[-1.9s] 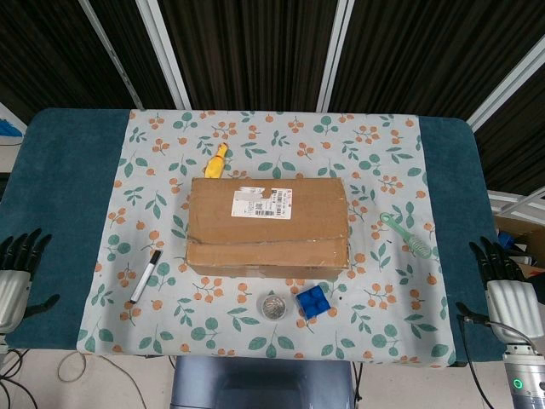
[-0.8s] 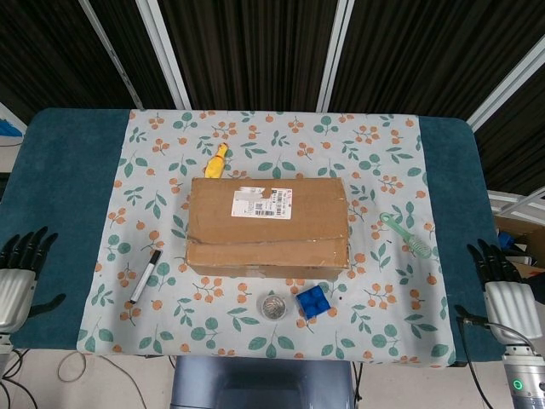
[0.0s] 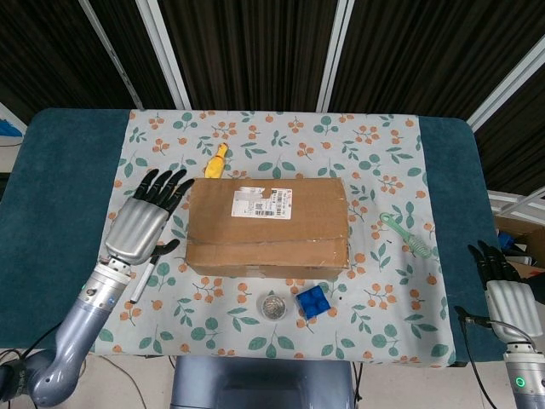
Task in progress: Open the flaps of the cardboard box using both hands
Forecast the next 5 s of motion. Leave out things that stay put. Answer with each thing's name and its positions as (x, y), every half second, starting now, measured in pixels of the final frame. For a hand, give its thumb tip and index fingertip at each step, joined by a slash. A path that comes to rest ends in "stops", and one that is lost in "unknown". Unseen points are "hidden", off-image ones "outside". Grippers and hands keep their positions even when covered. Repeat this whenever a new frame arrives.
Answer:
cardboard box: (267, 228) (267, 228) (267, 228) (268, 228) (268, 218) (267, 197) (267, 228) stops
left hand: (179, 241)/(193, 180) (201, 253)/(222, 195) (212, 245)/(234, 192) (218, 222)/(244, 164) (221, 168)/(244, 116) (219, 139)/(243, 87) (225, 145)/(242, 96) (217, 158)/(228, 112) (218, 182)/(236, 142) (223, 199)/(244, 162) (229, 207)/(251, 172)

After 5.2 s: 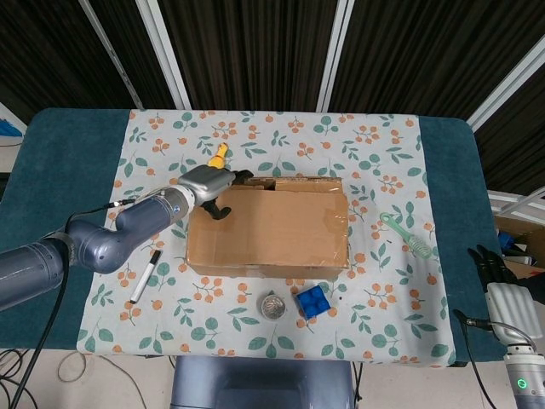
cardboard box: (267, 228) (267, 228) (268, 229) (268, 230) (270, 232) (274, 235) (275, 236) (276, 239) (275, 250) (275, 256) (275, 256)
left hand: (230, 209)/(253, 175) (231, 209)/(256, 177) (232, 212)/(258, 180) (234, 215)/(258, 182) (237, 211)/(261, 177) (248, 219)/(274, 181) (254, 236)/(285, 195) (255, 279)/(294, 240) (247, 304)/(289, 267) (227, 281)/(266, 245) (200, 235)/(234, 199)

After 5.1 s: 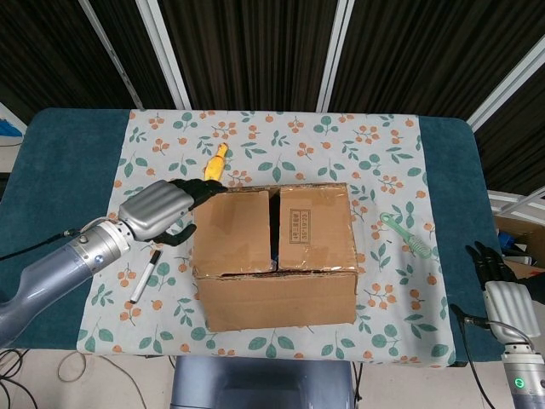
cardboard box: (275, 256) (275, 256) (275, 256) (275, 256) (274, 256) (272, 257) (269, 257) (269, 256) (263, 253) (255, 254) (257, 255)
left hand: (195, 226)/(227, 189) (232, 245)/(273, 228) (248, 254)/(290, 243) (255, 261)/(296, 249) (255, 267)/(296, 254) (252, 268)/(293, 255) (244, 260)/(286, 244) (226, 250)/(268, 228) (184, 248)/(224, 221) (138, 258)/(177, 229) (117, 267)/(158, 221)

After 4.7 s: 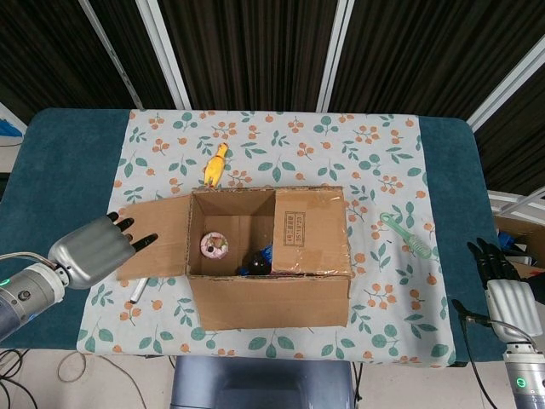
left hand: (119, 264)/(158, 236) (115, 268)/(158, 210) (95, 264)/(91, 194) (81, 264)/(61, 197) (77, 258)/(54, 191) (74, 256)/(50, 188) (73, 254)/(47, 185) (76, 255)/(51, 186) stops
right hand: (452, 300)/(468, 243) (456, 298)/(473, 240) (451, 280)/(475, 217) (423, 229)/(452, 161) (364, 199)/(386, 130) (307, 204)/(324, 140) (278, 202)/(282, 150) (266, 223)/(250, 193) (262, 237)/(244, 223) (269, 247)/(242, 237) (276, 247)/(250, 240)

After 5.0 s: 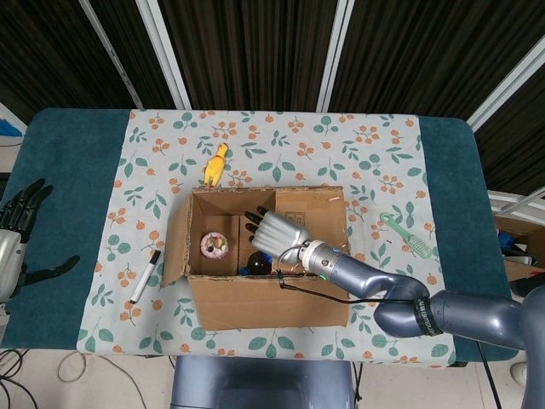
cardboard box: (261, 256) (263, 256) (266, 256) (267, 256) (267, 255) (268, 252) (274, 249) (278, 248) (281, 246) (287, 242) (285, 241)
pink toy cake: (214, 245) (215, 245) (218, 245) (219, 245) (219, 245) (220, 245) (222, 243) (225, 240) (225, 240) (224, 239) (221, 232)
small cola bottle: (269, 256) (271, 257) (273, 257) (274, 256) (275, 256) (276, 254) (277, 246) (272, 236) (270, 231) (275, 236) (268, 230)
pink can: hidden hidden hidden hidden (290, 273) (291, 270) (293, 261) (290, 248) (287, 241) (291, 249) (287, 247)
left hand: (79, 257)/(52, 187) (81, 259)/(53, 188) (83, 262)/(56, 190) (83, 262)/(57, 191) (85, 265)/(59, 193) (86, 267)/(59, 193) stops
right hand: (276, 247)/(250, 240) (280, 247)/(256, 242) (288, 247)/(263, 244) (295, 243)/(267, 239) (302, 240)/(272, 235) (313, 228)/(283, 222) (332, 213)/(299, 207) (352, 201)/(321, 193) (379, 187)/(349, 181) (405, 184)/(377, 178) (413, 198)/(388, 190)

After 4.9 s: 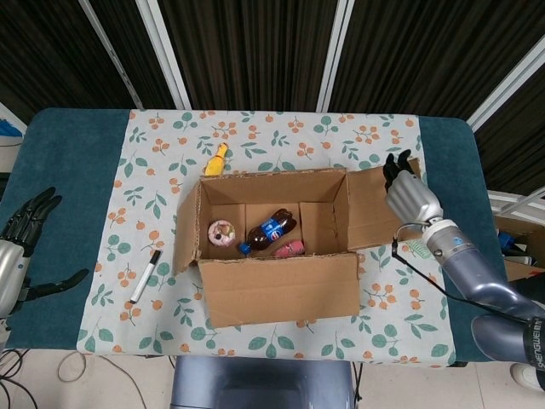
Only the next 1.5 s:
pink can: (289, 250) (278, 239) (284, 249) (283, 248)
left hand: (88, 270)/(61, 196) (88, 270)/(61, 196) (84, 269)/(58, 195) (58, 273)/(31, 205)
right hand: (412, 197)/(387, 189) (415, 203)/(391, 192) (413, 222)/(400, 159) (433, 246)/(440, 173)

